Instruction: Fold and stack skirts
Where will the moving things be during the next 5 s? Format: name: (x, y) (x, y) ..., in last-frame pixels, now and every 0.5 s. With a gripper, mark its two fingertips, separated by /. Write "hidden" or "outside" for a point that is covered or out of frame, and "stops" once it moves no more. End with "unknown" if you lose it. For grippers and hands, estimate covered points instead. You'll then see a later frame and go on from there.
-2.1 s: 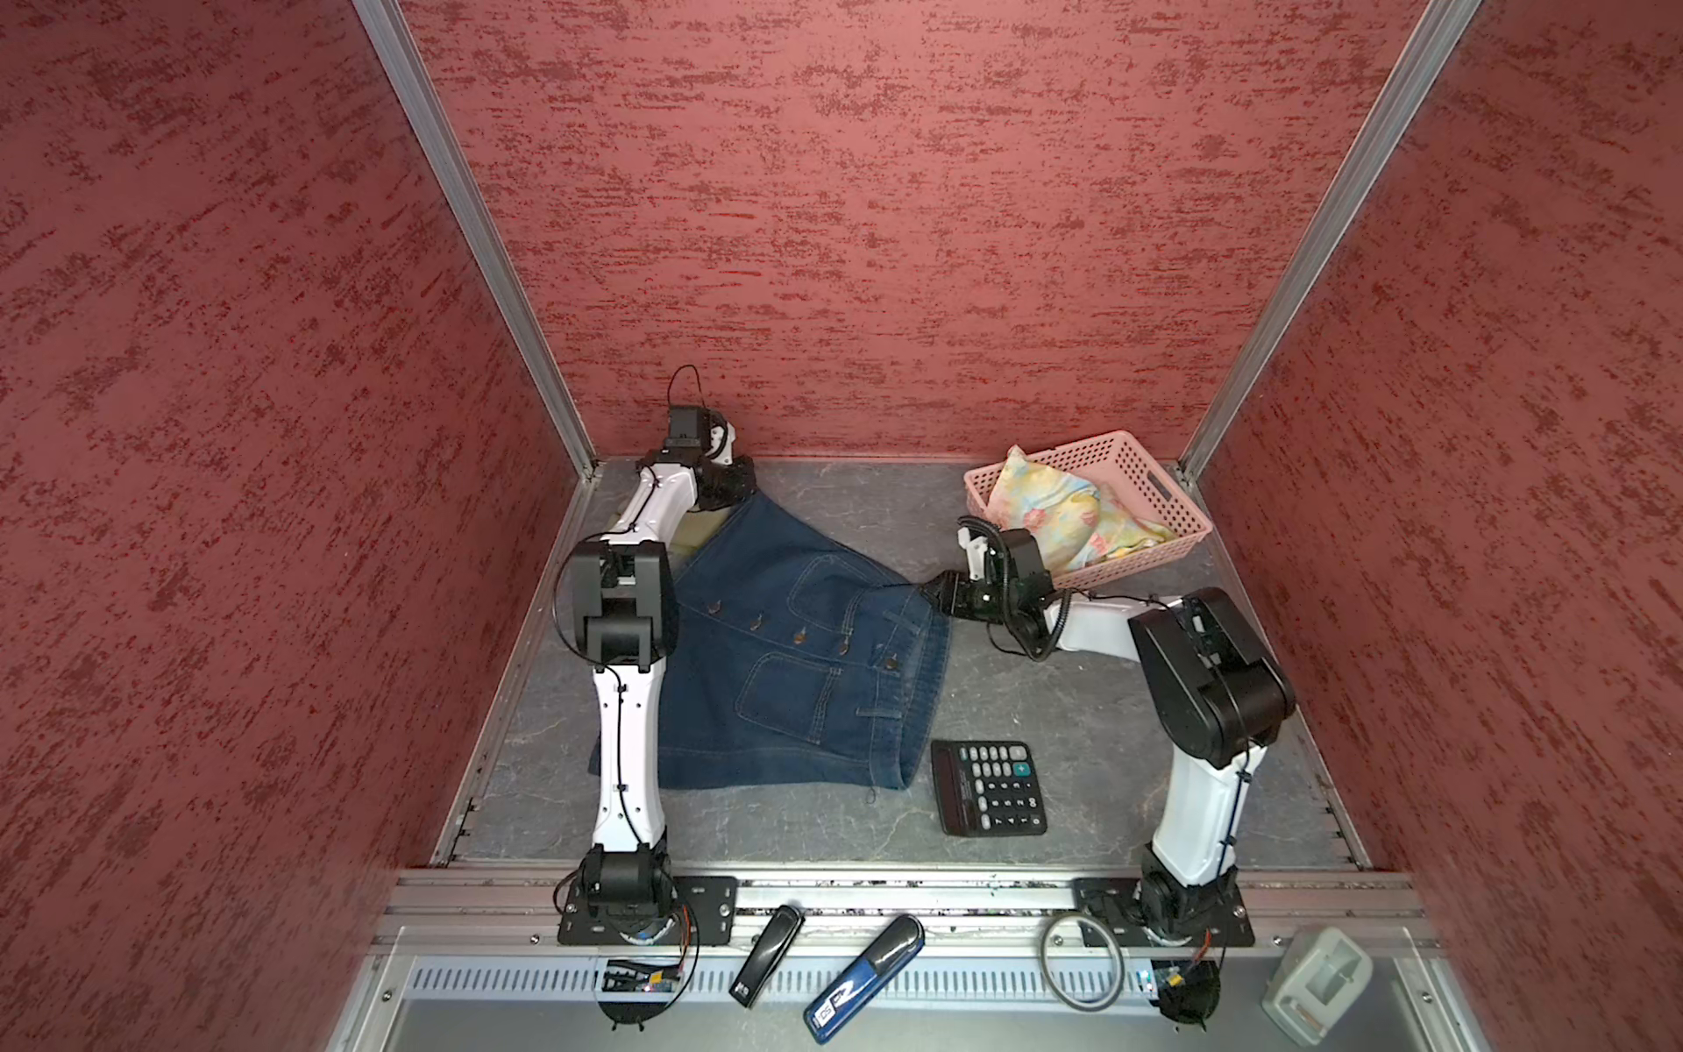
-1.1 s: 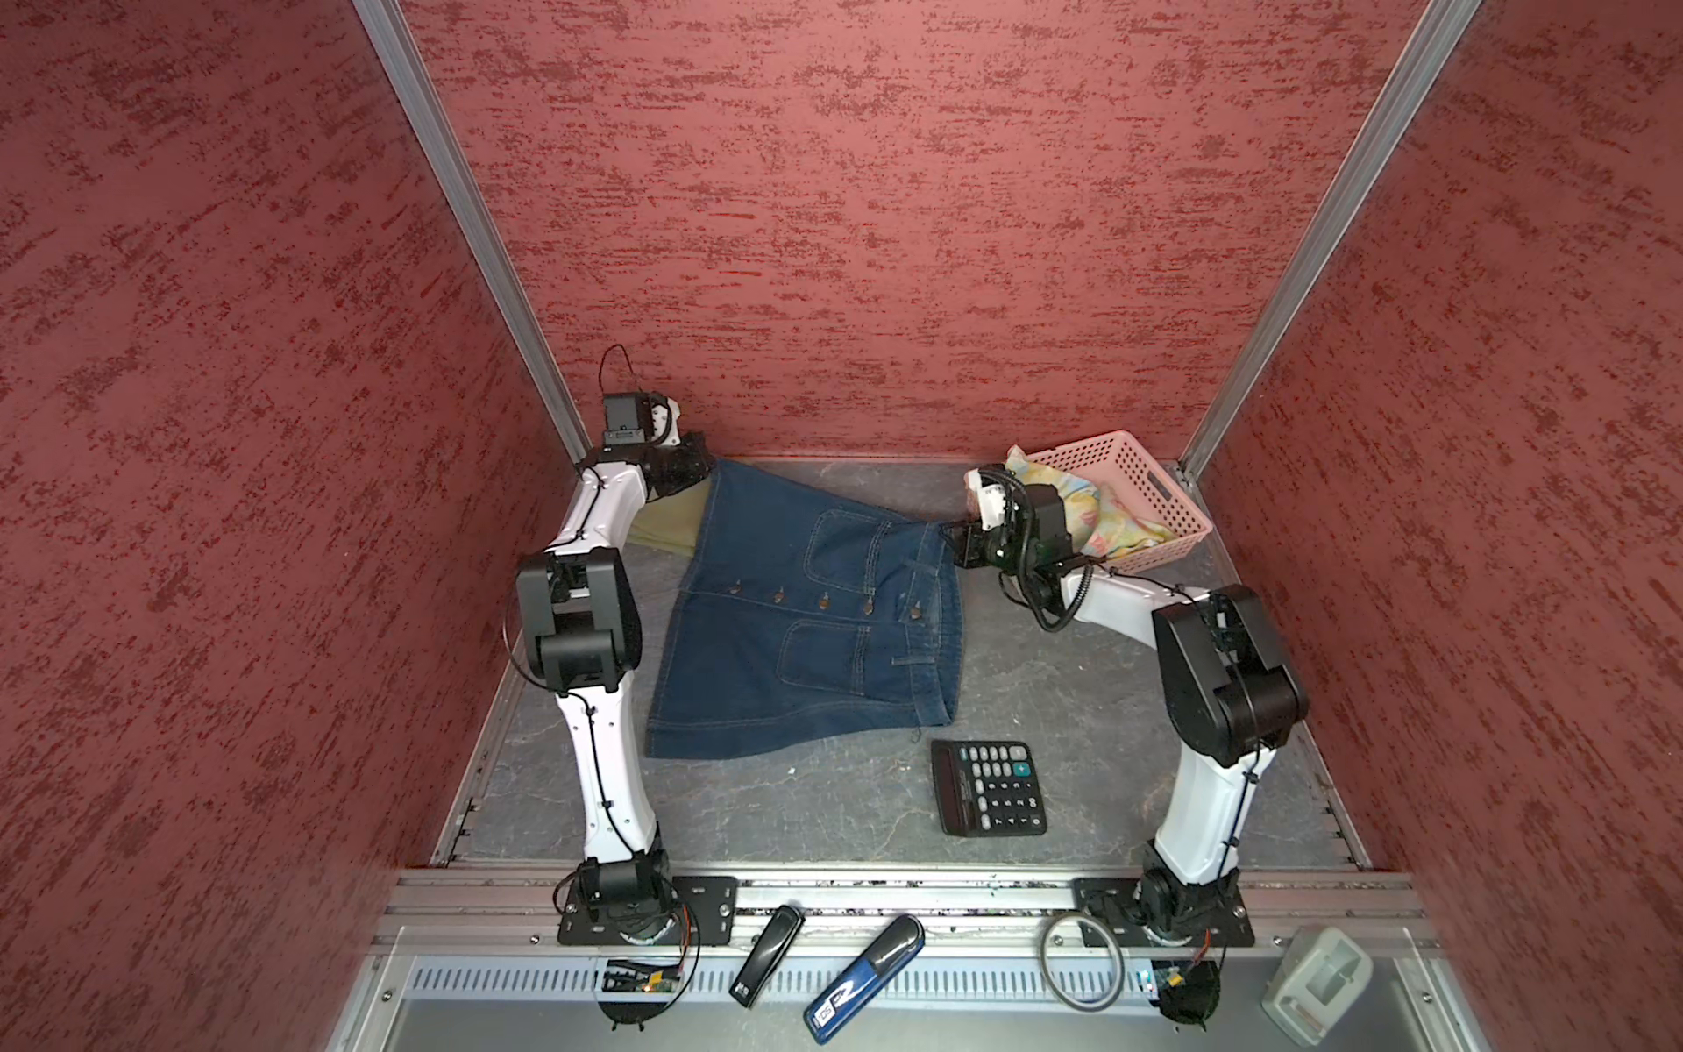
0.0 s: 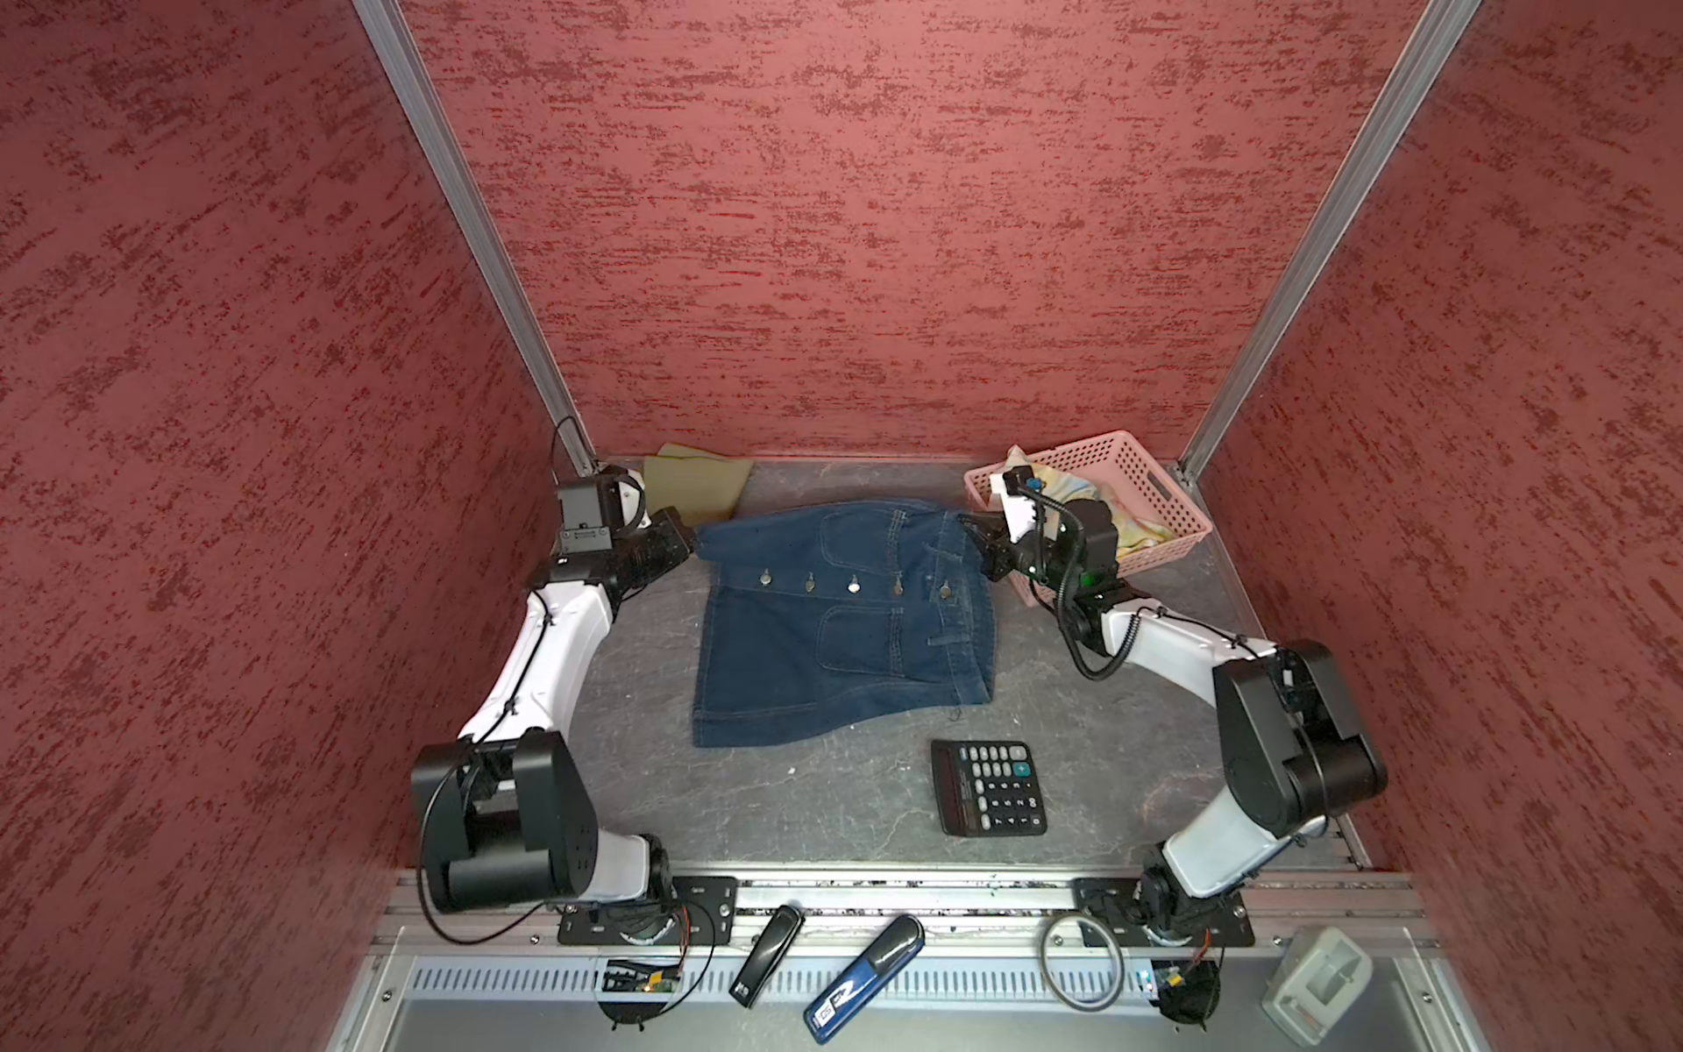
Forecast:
blue denim skirt: (839, 618) (831, 626) (805, 597) (835, 628) (846, 650) (848, 663) (842, 666) (830, 668) stops
robot's left gripper: (691, 534)/(692, 533) (656, 554)/(657, 554) (629, 497)/(630, 496) (663, 555)/(664, 554) (684, 632)/(685, 631) (680, 645)/(681, 644) (676, 661)/(677, 660) (670, 687)/(683, 667) (641, 674)/(671, 637) (669, 683)/(698, 655) (675, 678)/(697, 658)
robot's right gripper: (961, 517)/(963, 515) (955, 518)/(956, 517) (933, 487)/(934, 485) (959, 527)/(960, 525) (972, 555)/(973, 553) (981, 579)/(982, 578) (981, 613)/(1001, 589) (997, 515)/(1033, 504) (997, 616)/(1021, 625) (976, 683)/(998, 693) (957, 676)/(981, 684)

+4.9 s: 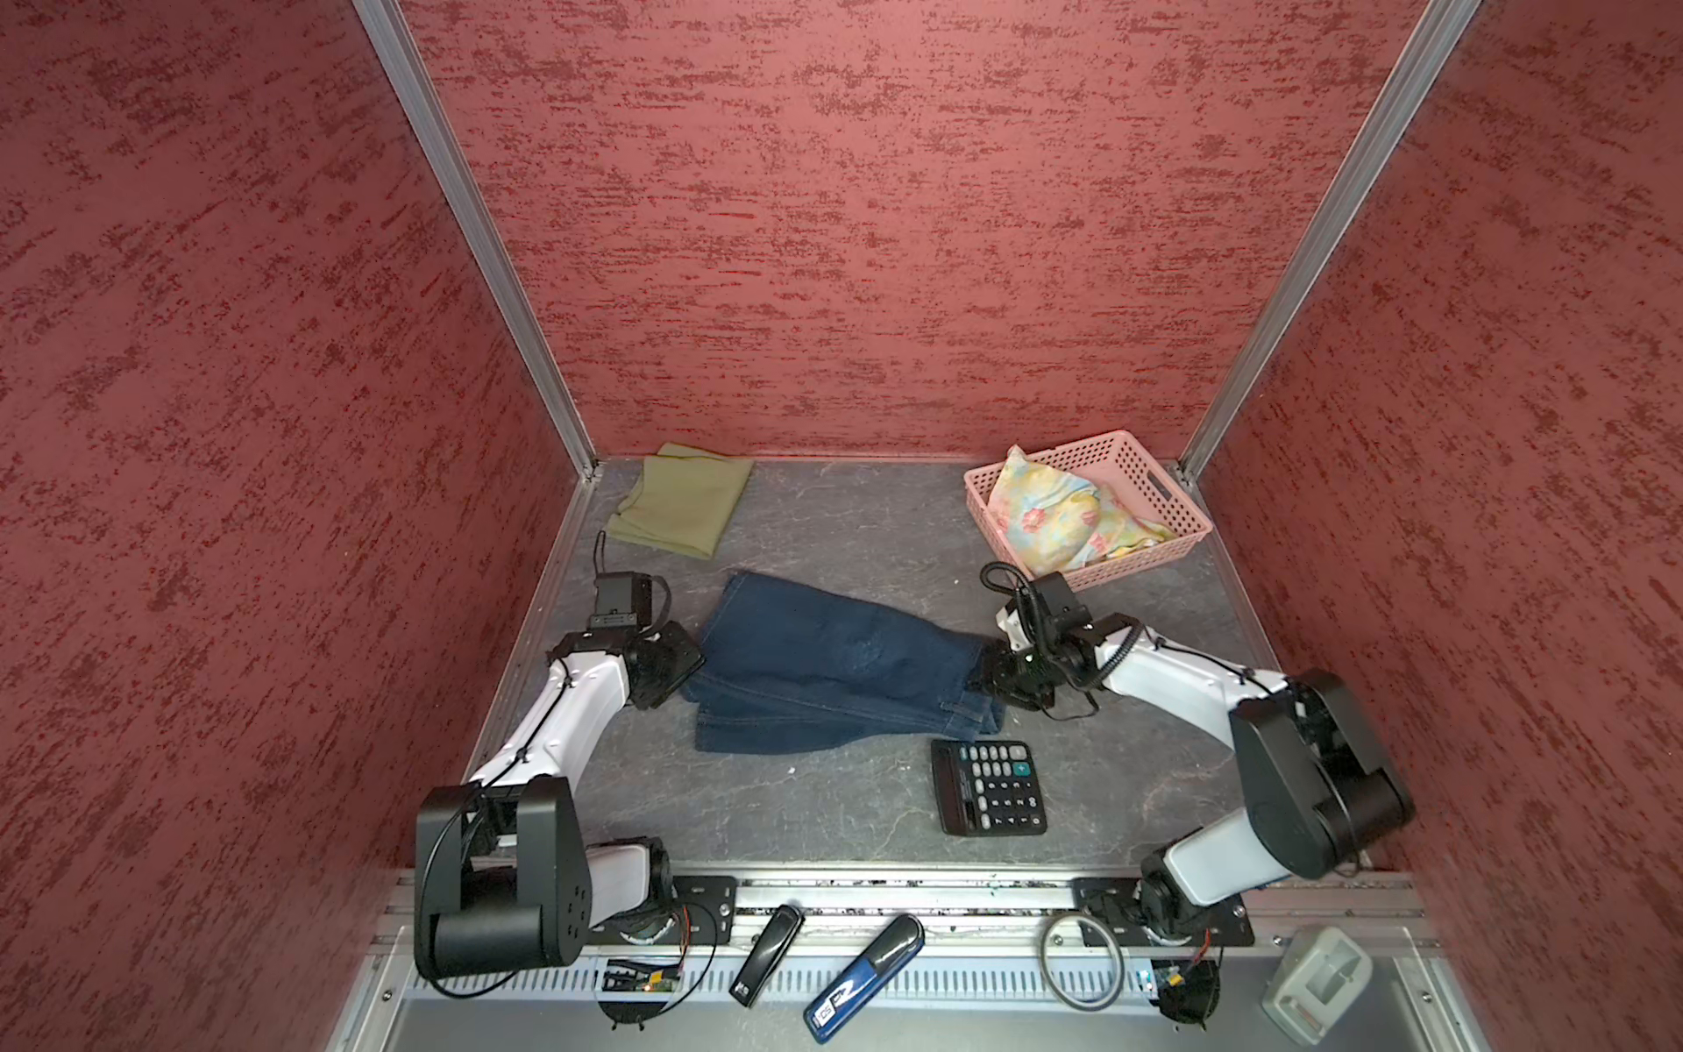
blue denim skirt: (828, 668) (793, 655) (778, 649) stops
robot's left gripper: (676, 680)/(701, 656) (644, 681)/(665, 657) (626, 683)/(660, 646) (674, 724)/(699, 697) (683, 726)/(700, 709) (659, 734)/(691, 704) (668, 758)/(698, 725) stops
robot's right gripper: (964, 687)/(988, 697) (904, 606)/(922, 609) (907, 504)/(942, 506) (941, 528)/(969, 533) (926, 595)/(949, 598) (924, 606)/(944, 609) (921, 613)/(936, 616) (917, 615)/(917, 615) (914, 611)/(927, 612) (917, 620)/(933, 620) (903, 620)/(905, 620)

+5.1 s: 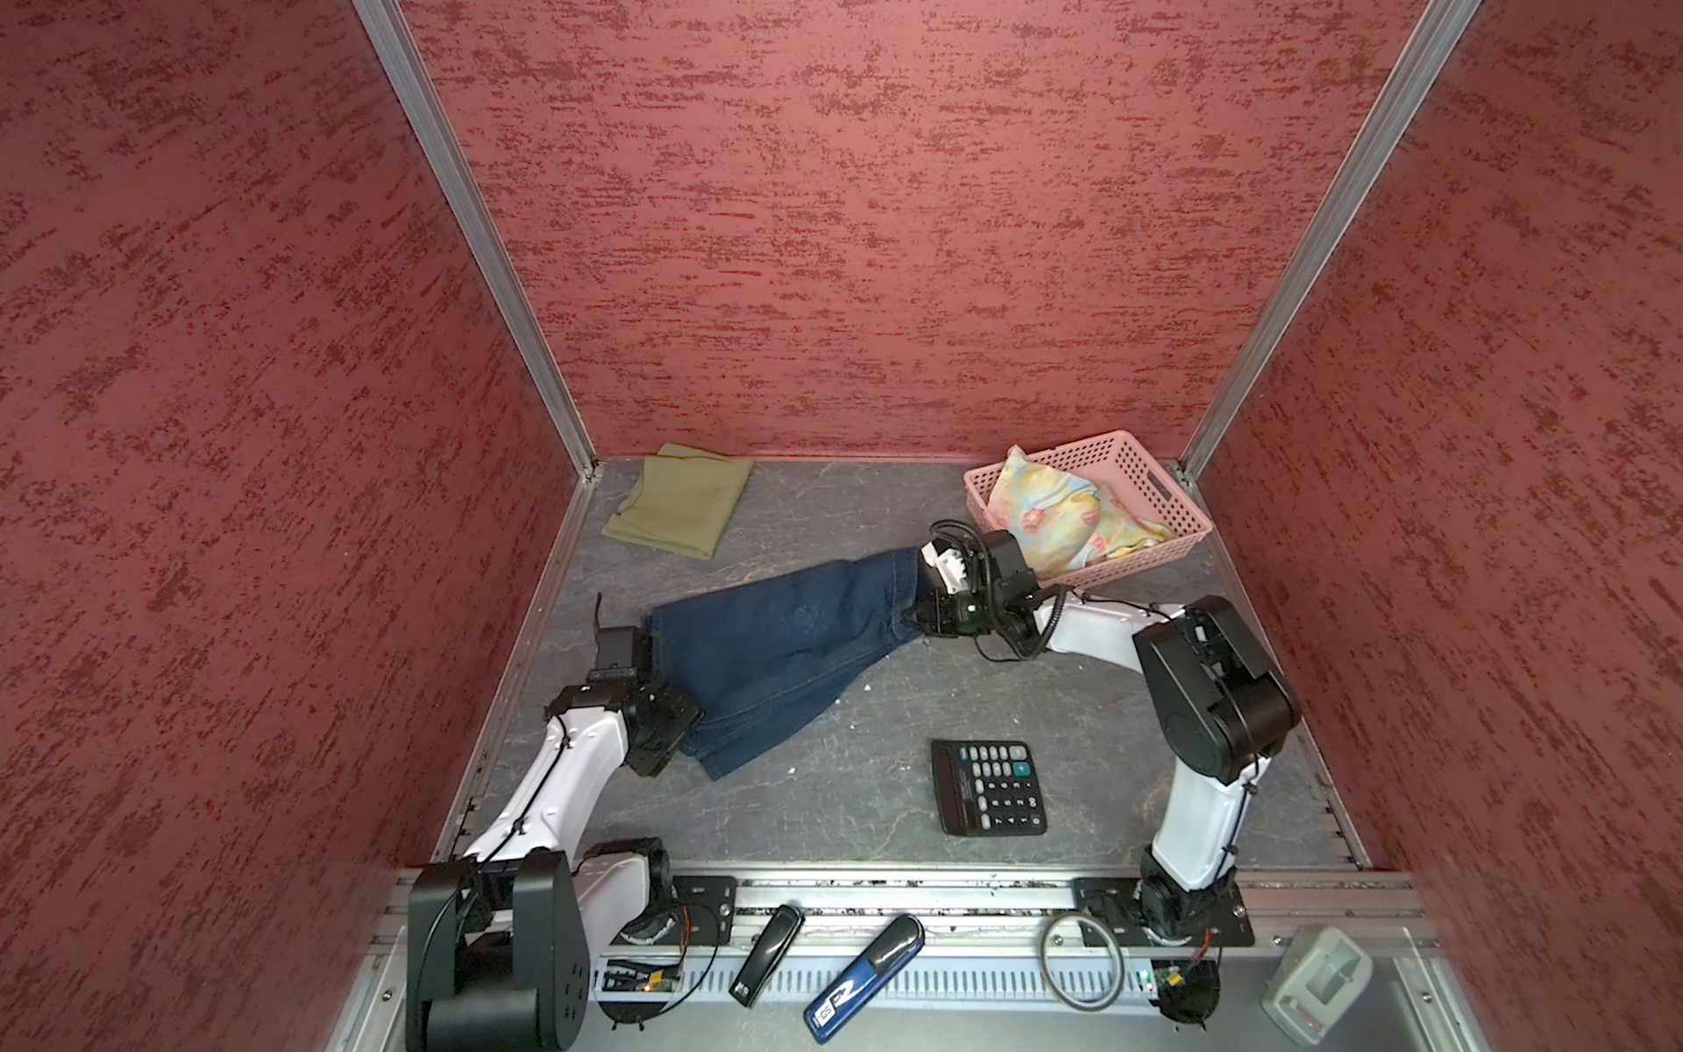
blue denim skirt: (776, 647) (787, 643) (805, 636) (806, 636) (810, 634) (817, 634) (816, 637) (820, 638) stops
robot's left gripper: (672, 750)/(698, 718) (671, 742)/(697, 709) (696, 738)/(716, 708) (718, 719)/(728, 703) (720, 687)/(721, 685) (708, 674)/(709, 673) (731, 725)/(732, 723) (730, 706)/(731, 705) (752, 734)/(754, 733) (722, 749)/(767, 721) (729, 714)/(785, 683)
robot's right gripper: (901, 619)/(902, 619) (918, 556)/(918, 556) (928, 552)/(929, 552) (933, 550)/(934, 550) (939, 547)/(940, 548) (950, 537)/(950, 537) (966, 596)/(966, 596) (969, 582)/(970, 582) (978, 590)/(979, 591) (982, 570)/(1011, 574) (941, 563)/(970, 563)

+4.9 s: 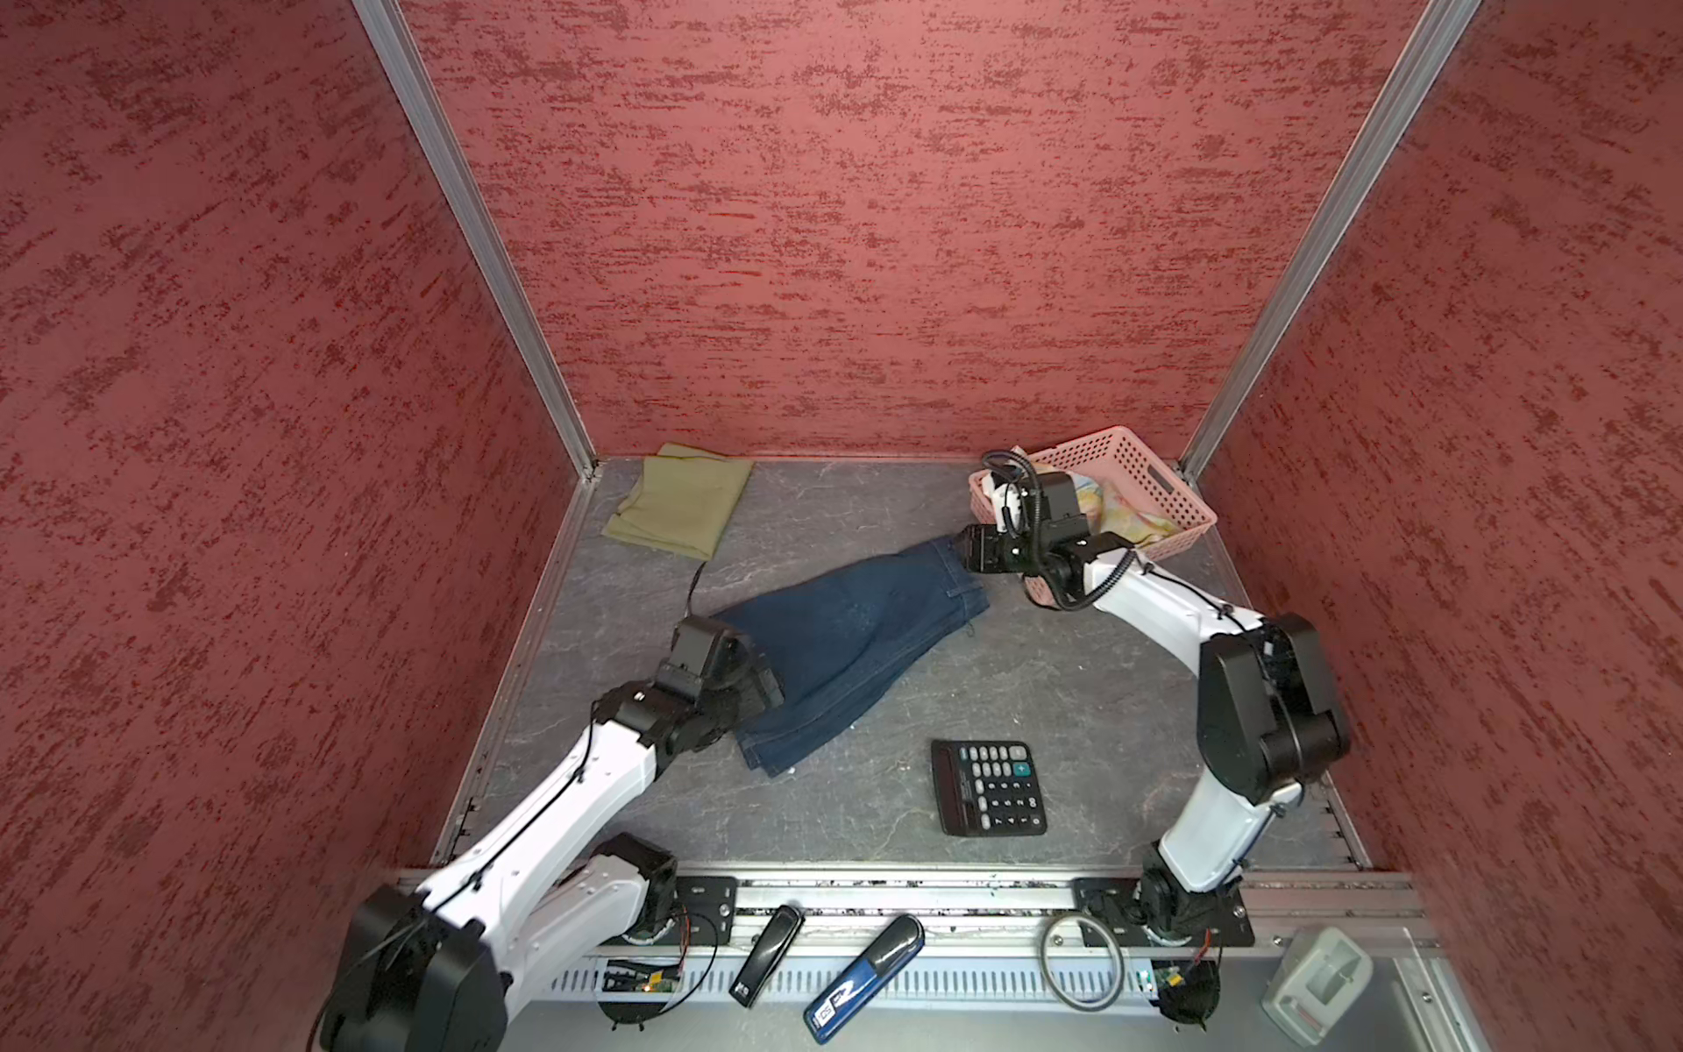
blue denim skirt: (831, 644) (823, 650) (778, 663) (778, 661) (777, 659) (777, 652) (782, 639) (792, 626) (807, 623) (802, 621) (817, 621)
robot's left gripper: (725, 714)/(780, 683) (713, 708)/(762, 671) (698, 657)/(748, 620) (746, 672)/(799, 647) (746, 656)/(799, 638) (745, 647)/(799, 632) (748, 635)/(802, 621) (759, 617)/(811, 604) (772, 608)/(825, 596) (704, 626)/(757, 599) (689, 648)/(716, 619)
robot's right gripper: (949, 547)/(979, 546) (918, 609)/(948, 606) (876, 612)/(910, 609) (921, 591)/(959, 600) (905, 611)/(937, 624) (907, 602)/(927, 619) (912, 595)/(914, 597) (923, 588)/(925, 589) (929, 598)/(932, 599) (942, 623)/(945, 624) (956, 611)/(959, 612)

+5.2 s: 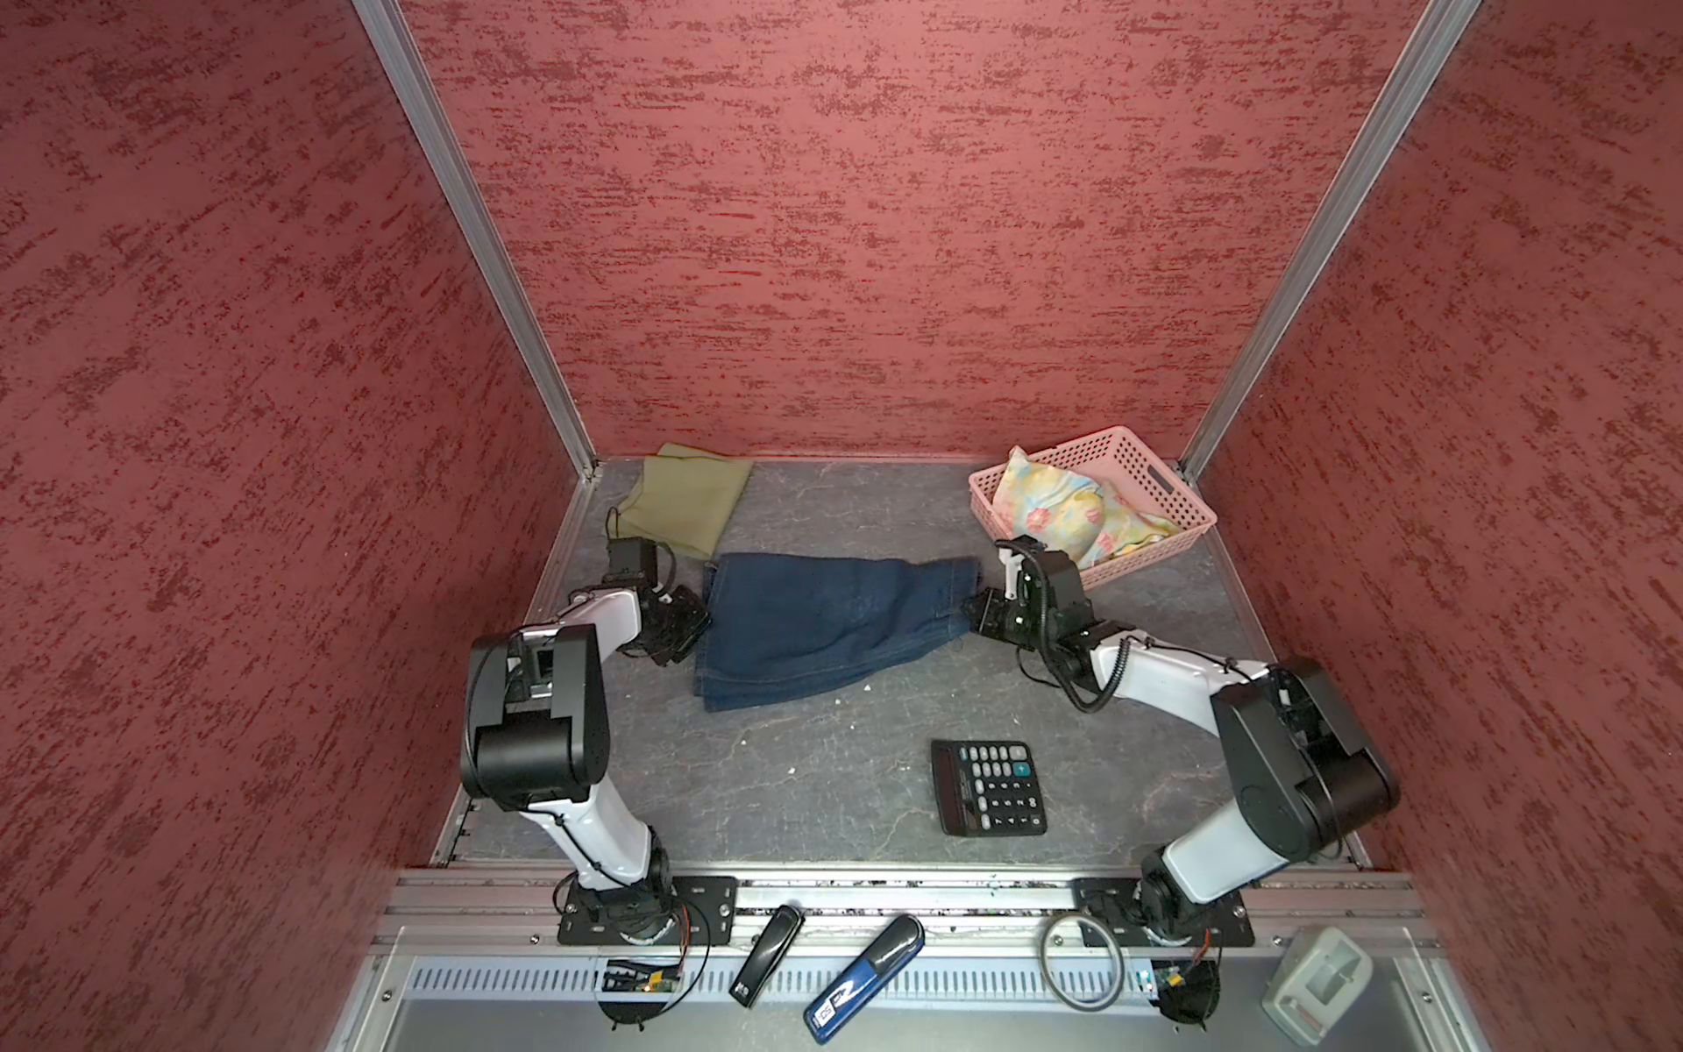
robot's left gripper: (699, 642)/(715, 623) (726, 627)/(732, 621) (751, 620)/(756, 615) (757, 617)/(762, 613) (759, 614)/(764, 611) (763, 610)/(767, 607) (766, 610)/(769, 607) stops
robot's right gripper: (963, 605)/(966, 606) (962, 574)/(965, 574) (923, 525)/(926, 524) (841, 586)/(844, 584) (811, 606)/(813, 604) (800, 623)/(803, 621) (788, 581)/(812, 579) (828, 601)/(853, 591) (813, 646)/(831, 620) (803, 661)/(814, 636) (792, 658)/(799, 640)

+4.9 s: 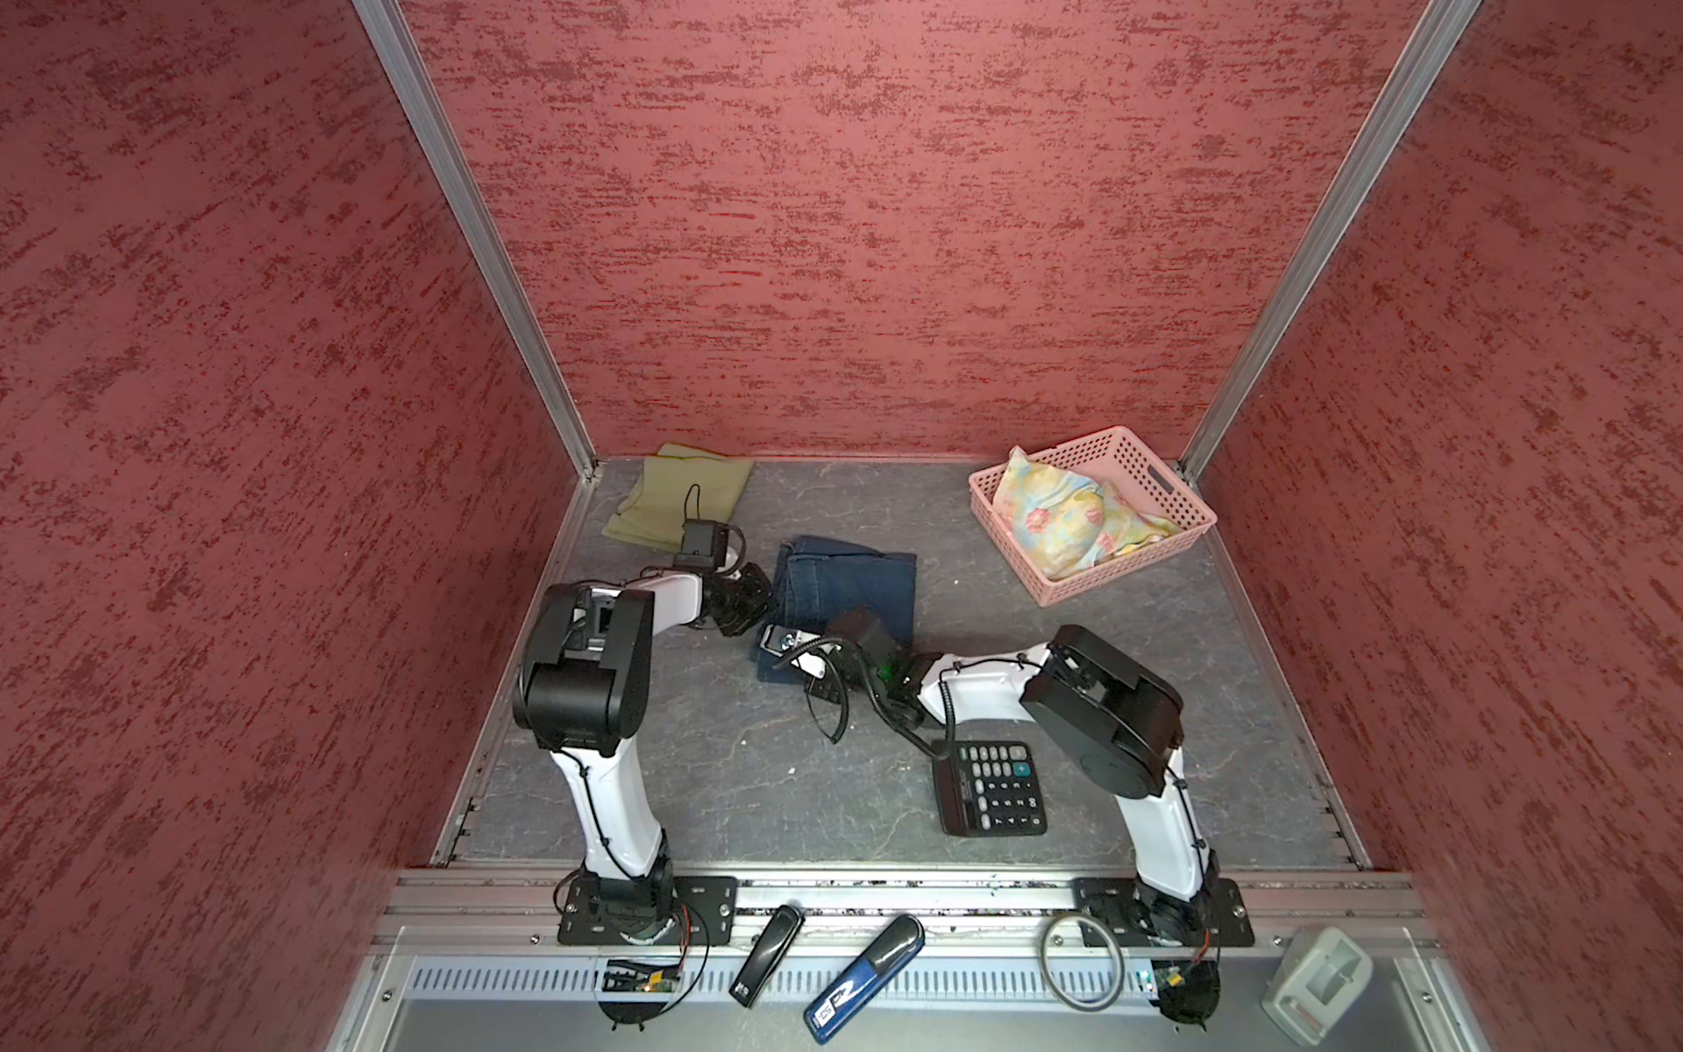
blue denim skirt: (836, 613) (838, 613) (839, 613) (837, 617) (834, 624) (834, 626) (834, 626) (841, 629) (863, 639) stops
robot's left gripper: (776, 606)/(778, 604) (778, 605)/(781, 603) (779, 605)/(781, 603) (780, 605)/(782, 603) (780, 605)/(782, 603) (780, 605)/(782, 603) (780, 605)/(782, 603) (783, 612)/(785, 610) (799, 634)/(799, 633) stops
robot's right gripper: (791, 658)/(798, 640) (796, 656)/(804, 637) (799, 644)/(799, 642) (789, 620)/(789, 619) (772, 627)/(773, 626) (769, 645)/(770, 644) (781, 614)/(804, 585) (809, 610)/(829, 596) (796, 634)/(815, 621) (831, 647)/(852, 621) (834, 691)/(849, 656)

